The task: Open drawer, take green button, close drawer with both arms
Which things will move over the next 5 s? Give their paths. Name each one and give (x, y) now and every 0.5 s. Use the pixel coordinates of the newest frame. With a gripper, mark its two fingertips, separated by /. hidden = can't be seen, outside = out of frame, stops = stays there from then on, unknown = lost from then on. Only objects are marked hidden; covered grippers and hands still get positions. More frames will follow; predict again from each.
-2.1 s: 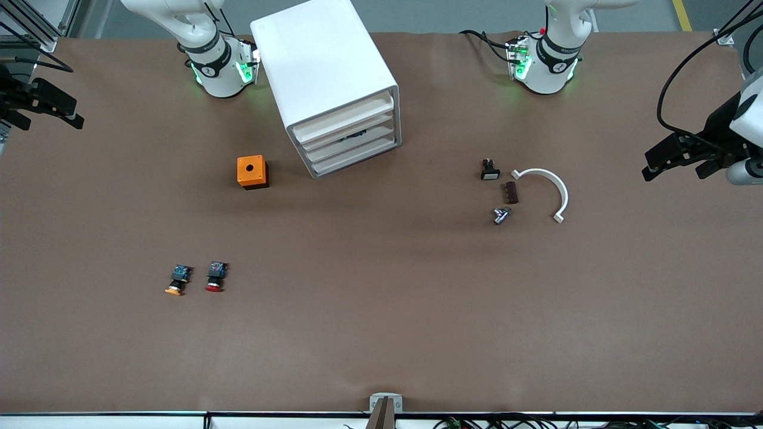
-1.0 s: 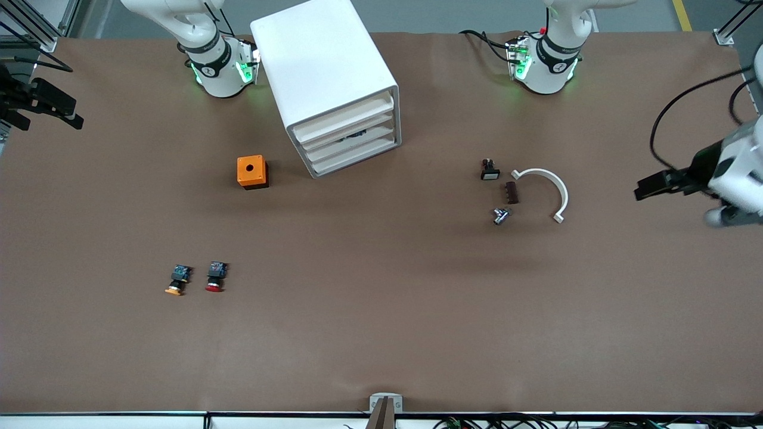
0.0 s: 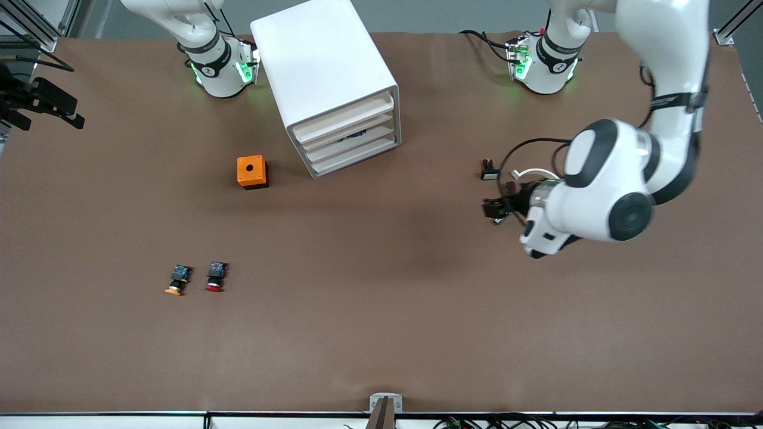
white drawer: (342, 122) (342, 122) (342, 122) (342, 122) (342, 122) (342, 122) (342, 122) (342, 122) (349, 137) (359, 159) (360, 161)
green push button: (354, 133) (354, 133) (354, 133) (354, 133) (354, 133) (354, 133) (354, 133) (355, 134) (362, 151) (372, 172) (373, 174)
robot's left gripper: (486, 202)/(520, 188) (427, 196)/(446, 165) (409, 191)/(413, 162) (396, 178)/(396, 155) (381, 154)/(380, 140) (380, 137)/(379, 126) (378, 127)/(378, 122) (379, 127)/(378, 125) (389, 145)/(389, 143) (398, 169)/(398, 167) (397, 183)/(399, 169)
robot's right gripper: (31, 126)/(81, 125) (31, 126)/(81, 125) (31, 126)/(81, 124) (31, 126)/(81, 124) (31, 126)/(81, 124) (31, 126)/(81, 124) (31, 126)/(81, 124) (27, 124)/(78, 123) (32, 123)/(82, 122) (66, 163)/(110, 162) (91, 167)/(132, 178)

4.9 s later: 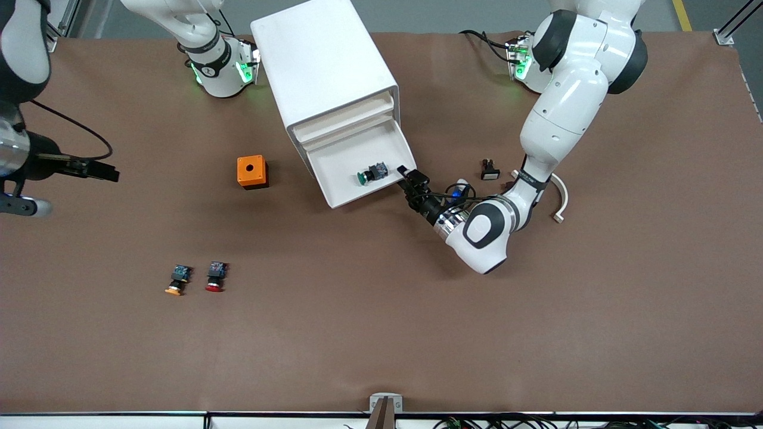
green push button: (373, 174) (373, 174) (373, 174) (373, 174) (373, 174) (373, 174) (373, 174) (365, 180) (355, 186) (321, 215) (271, 262)
robot's left gripper: (398, 179)/(398, 167) (404, 220)/(416, 192) (413, 249)/(427, 218) (421, 258)/(441, 232) (419, 265)/(441, 240) (416, 264)/(438, 240) (412, 262)/(435, 239) (405, 258)/(429, 236) (395, 255)/(421, 236) (395, 252)/(422, 235) (385, 241)/(413, 225)
robot's right gripper: (76, 169)/(118, 177) (186, 160)/(217, 185) (307, 152)/(329, 179) (347, 154)/(366, 180) (363, 157)/(381, 182) (371, 163)/(386, 184) (371, 163)/(385, 184) (372, 166)/(381, 179) (364, 167)/(373, 178) (317, 207)/(330, 215) (262, 255)/(277, 258)

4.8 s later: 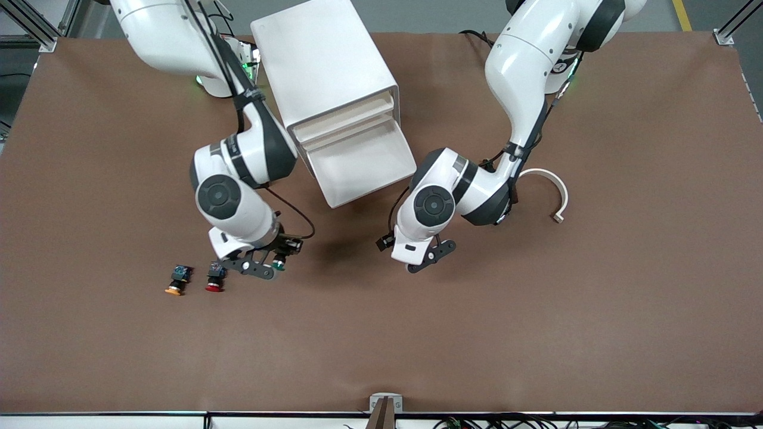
white drawer: (360, 161) (360, 161) (360, 161) (357, 155) (350, 139) (343, 125) stops
green push button: (280, 256) (252, 274) (254, 275) (255, 277) stops
robot's left gripper: (387, 243)/(415, 227) (383, 239)/(409, 222) (366, 219)/(393, 204) (356, 203)/(384, 191) (345, 182)/(373, 172) (337, 168)/(365, 158) (333, 160)/(360, 148) (333, 165)/(360, 153) (359, 203)/(388, 187) (449, 211)/(483, 192) (543, 215)/(583, 199)
robot's right gripper: (277, 246)/(292, 250) (246, 266)/(260, 268) (251, 266)/(264, 268) (248, 270)/(262, 271) (249, 273)/(262, 275) (239, 279)/(267, 282) (211, 268)/(245, 271) (144, 230)/(185, 232) (86, 195)/(130, 201) (69, 182)/(115, 184) (41, 184)/(89, 183)

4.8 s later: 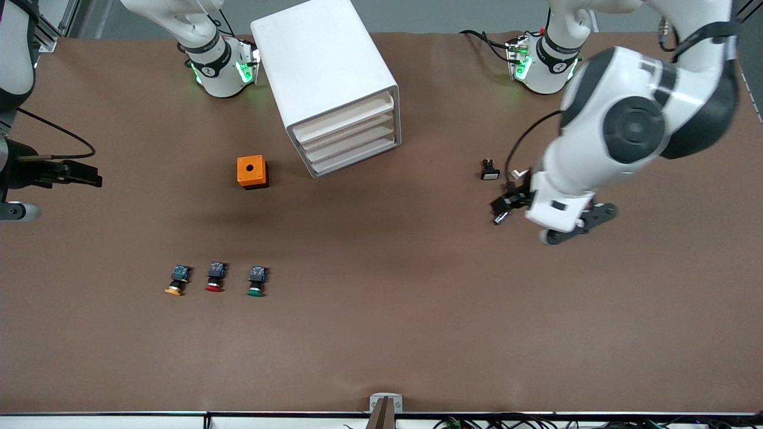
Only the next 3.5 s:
robot's left gripper: (503, 209)/(541, 191) (566, 218)/(606, 203) (607, 202)/(650, 193) (637, 163)/(682, 157) (657, 158)/(703, 151) (663, 163)/(711, 156) (663, 175)/(712, 169) (663, 175)/(711, 169)
robot's right gripper: (51, 183)/(97, 182) (34, 183)/(83, 182) (20, 159)/(71, 157) (11, 148)/(64, 146) (8, 135)/(61, 133) (8, 128)/(60, 127) stops

